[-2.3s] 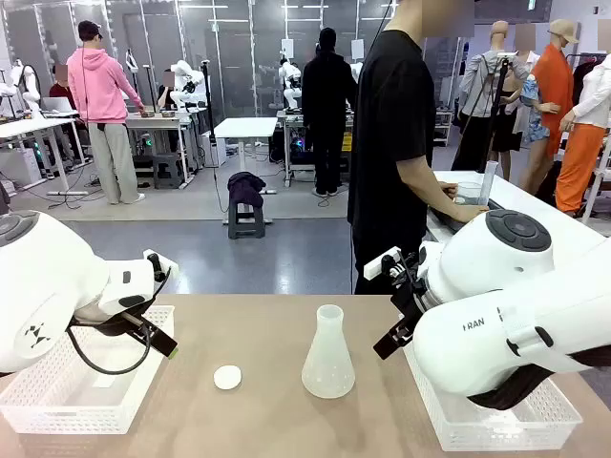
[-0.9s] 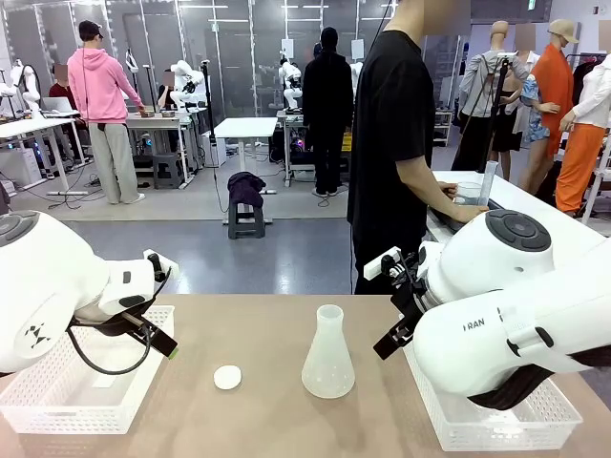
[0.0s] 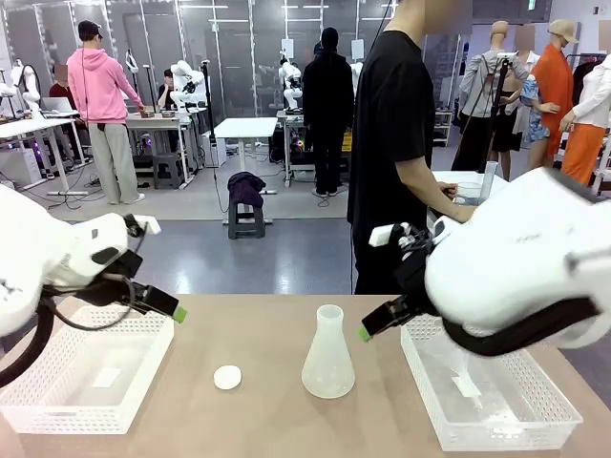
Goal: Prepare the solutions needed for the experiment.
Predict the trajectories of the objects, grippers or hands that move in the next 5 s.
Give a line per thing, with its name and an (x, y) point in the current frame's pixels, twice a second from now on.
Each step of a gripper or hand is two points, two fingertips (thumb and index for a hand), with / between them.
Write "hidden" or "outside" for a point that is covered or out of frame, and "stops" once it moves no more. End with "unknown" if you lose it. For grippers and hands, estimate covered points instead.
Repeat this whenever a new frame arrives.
plastic graduated cylinder: (487, 188) (487, 188) (487, 188) (476, 183) (397, 187) (320, 192) (272, 198) (260, 212) (260, 227) (246, 239) (234, 247)
clear plastic beaker: (468, 198) (468, 198) (468, 198) (462, 198) (421, 202) (377, 207) (338, 214) (333, 234) (343, 255) (340, 262) (334, 261)
hand on the left: (482, 207)/(489, 213) (481, 207)/(488, 213) (480, 206)/(487, 213) (472, 198)/(479, 205) (398, 201)/(400, 212) (325, 204)/(322, 218) (279, 212)/(274, 225) (269, 228)/(262, 243) (270, 244)/(261, 259) (259, 256)/(249, 274) (248, 264)/(239, 281)
hand on the right: (457, 185)/(455, 195) (457, 185)/(455, 195) (457, 185)/(455, 195) (454, 184)/(453, 193) (416, 185)/(423, 192) (376, 187)/(387, 194) (343, 194)/(354, 200) (340, 211)/(354, 219) (352, 229)/(366, 237) (347, 235)/(362, 243) (339, 232)/(354, 239)
robot's left gripper: (182, 321)/(150, 310) (162, 292)/(148, 303) (130, 254)/(134, 291) (144, 232)/(150, 277) stops
robot's right gripper: (398, 324)/(362, 338) (401, 297)/(375, 285) (396, 298)/(389, 267) (407, 297)/(401, 261) (409, 299)/(403, 264) (437, 295)/(424, 269) (451, 242)/(437, 250) (454, 245)/(458, 271) (460, 250)/(467, 276) (458, 252)/(466, 278) (449, 275)/(463, 302)

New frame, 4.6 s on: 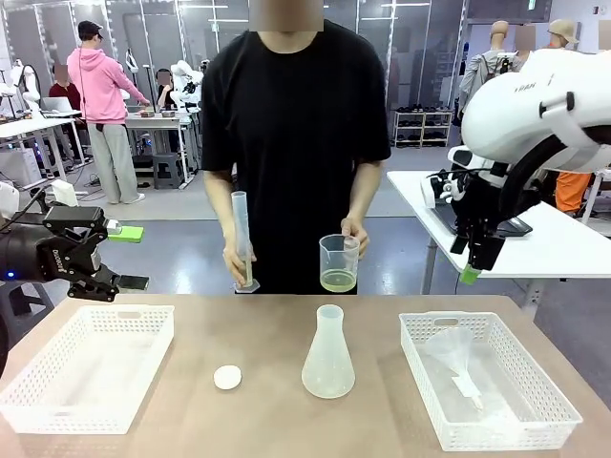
translucent plastic funnel: (454, 361) (454, 361) (454, 361) (454, 361) (454, 361) (454, 361) (454, 361) (455, 362) (455, 361) (463, 319) (475, 255)
plastic graduated cylinder: (243, 241) (232, 249) (234, 252) (235, 248) (239, 249) (243, 251) (245, 252) (248, 253) (250, 254) stops
hand on the left: (256, 259)/(246, 278) (245, 265)/(237, 282) (248, 268)/(239, 285) (250, 264)/(242, 280) (253, 261)/(245, 281) (256, 257)/(248, 282) (258, 257)/(250, 283) (261, 258)/(252, 284) (263, 259)/(254, 285) stops
robot's right gripper: (457, 254)/(465, 281) (447, 280)/(461, 308) (441, 307)/(456, 332) (451, 321)/(470, 342) (451, 329)/(472, 345) (451, 336)/(472, 348) (455, 347)/(470, 354) (465, 353)/(468, 354) (465, 351)/(466, 351) (469, 322)/(470, 322) (479, 252)/(479, 253)

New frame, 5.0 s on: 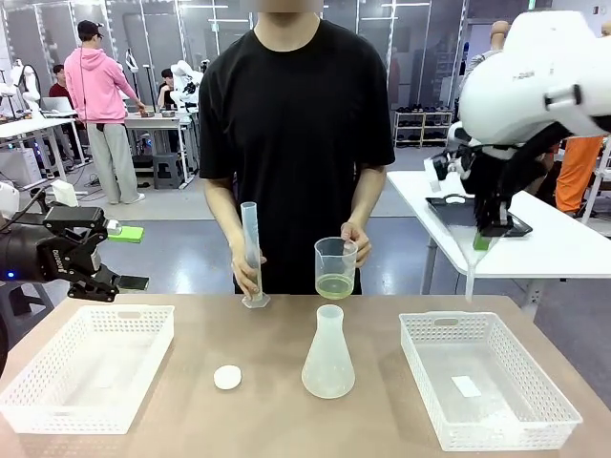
translucent plastic funnel: (475, 255) (484, 236) (482, 236) (421, 209) (365, 192) (334, 197) (327, 217) (324, 240) (325, 255) (326, 269) (326, 283)
hand on the right: (346, 238)/(360, 246) (344, 237)/(358, 245) (344, 239)/(358, 246) (345, 236)/(359, 244) (348, 234)/(361, 243) (352, 230)/(365, 240) (354, 228)/(366, 239) (353, 229)/(366, 239) outside outside outside
robot's right gripper: (479, 252)/(479, 253) (490, 233)/(490, 235) (488, 234)/(488, 235) (450, 218)/(450, 219) (365, 187)/(365, 188) (348, 197)/(348, 198) (338, 217)/(338, 218) (330, 245)/(331, 246) (331, 266)/(332, 267) (337, 275)/(337, 276) (336, 285)/(336, 287)

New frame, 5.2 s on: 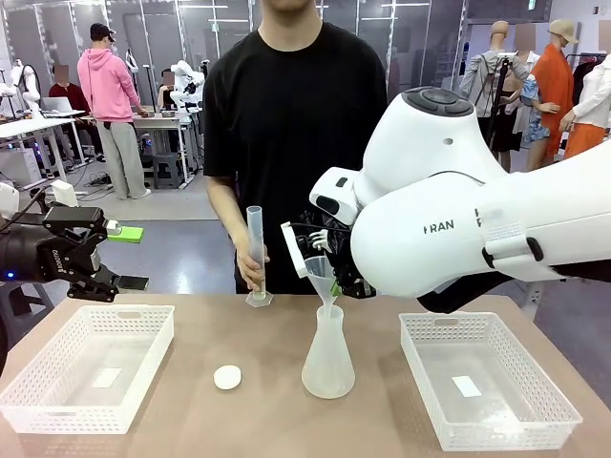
translucent plastic funnel: (325, 288) (328, 300) (329, 306) stops
clear plastic beaker: hidden hidden hidden hidden hidden (348, 259) (359, 247) (373, 246) (375, 251) stops
hand on the left: (269, 260)/(263, 279) (269, 259)/(263, 279) (268, 260)/(263, 279) (268, 260)/(263, 279) (266, 262)/(260, 280) (263, 259)/(258, 279) (258, 244)/(254, 273) (262, 248)/(256, 271) (267, 248)/(257, 272) (267, 245)/(256, 268) (267, 242)/(254, 264)
hand on the right: outside outside outside outside outside outside (369, 213)/(381, 223) (376, 206)/(388, 217) (362, 215)/(378, 222) (355, 219)/(372, 223) (349, 222)/(366, 225)
robot's right gripper: (335, 289)/(336, 291) (334, 284)/(341, 303) (334, 281)/(343, 307) (334, 281)/(342, 307) (334, 281)/(342, 307) (366, 257)/(374, 284) (456, 274)/(461, 302) (482, 307)/(470, 324) (486, 305)/(472, 317) (478, 304)/(463, 312) (454, 276)/(450, 254)

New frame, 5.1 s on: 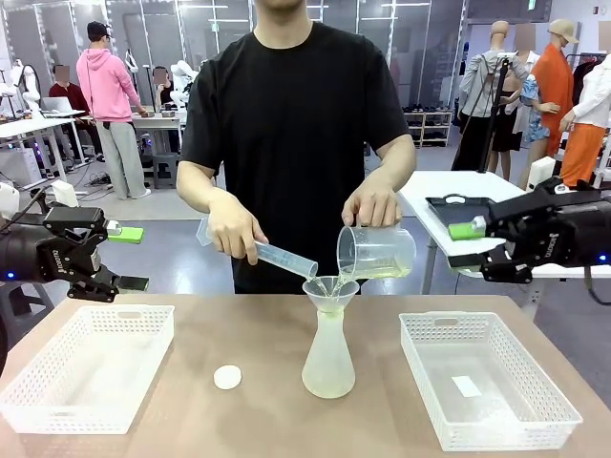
plastic graduated cylinder: (257, 250) (260, 247) (263, 244) (265, 245) (266, 248) (250, 247) (246, 249) (252, 251) (287, 246) (365, 257) (422, 282)
clear plastic beaker: (375, 253) (374, 252) (369, 252) (367, 248) (368, 242) (350, 246) (345, 250) (348, 245) (387, 247) (441, 281) (476, 316)
hand on the left: (267, 241)/(254, 263) (271, 239)/(256, 260) (275, 236)/(258, 257) (275, 236)/(261, 257) (271, 237)/(265, 260) (259, 244)/(257, 267) (255, 248)/(251, 268) (260, 250)/(257, 269) (291, 244)/(295, 262) (370, 255)/(374, 274) (428, 280)/(428, 299)
hand on the right: (347, 223)/(365, 225) (340, 224)/(357, 225) (331, 227)/(346, 225) (340, 219)/(354, 220) (360, 203)/(373, 210) (359, 216)/(370, 226) (350, 220)/(363, 228) (350, 215)/(363, 222) (380, 219)/(394, 224) (435, 249)/(452, 255) (474, 281)/(491, 287)
robot's right gripper: (450, 265)/(450, 237) (451, 265)/(456, 233) (452, 264)/(458, 231) (452, 264)/(457, 231) (452, 264)/(457, 231) (452, 264)/(457, 231) (452, 264)/(457, 231) (452, 264)/(457, 231) (452, 267)/(459, 218) (444, 235)/(428, 193) (425, 218)/(389, 195)

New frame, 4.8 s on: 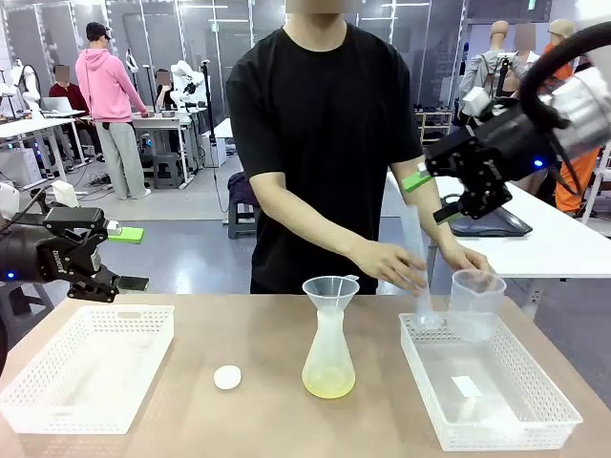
plastic graduated cylinder: (417, 267) (430, 304) (437, 311) stops
clear plastic beaker: (475, 305) (476, 331) (478, 341) stops
hand on the left: (424, 264)/(426, 283) (433, 302)/(432, 323) (432, 303)/(440, 323) (299, 270)/(293, 279) (231, 291)/(225, 305) (235, 293)/(230, 306) stops
hand on the right: (471, 270)/(489, 277) (479, 297)/(495, 303) (484, 303)/(497, 308) (386, 272)/(386, 280) (363, 284)/(367, 292) (359, 278)/(361, 286) (361, 282)/(364, 291) (362, 287)/(366, 297) stops
robot's right gripper: (432, 219)/(403, 188) (422, 219)/(383, 201) (426, 218)/(389, 198) (403, 240)/(364, 228) (387, 261)/(348, 253) (378, 275)/(339, 267) (368, 288)/(330, 279) (366, 296)/(330, 286) (362, 297)/(333, 288) (356, 301)/(338, 295) (347, 301)/(344, 300)

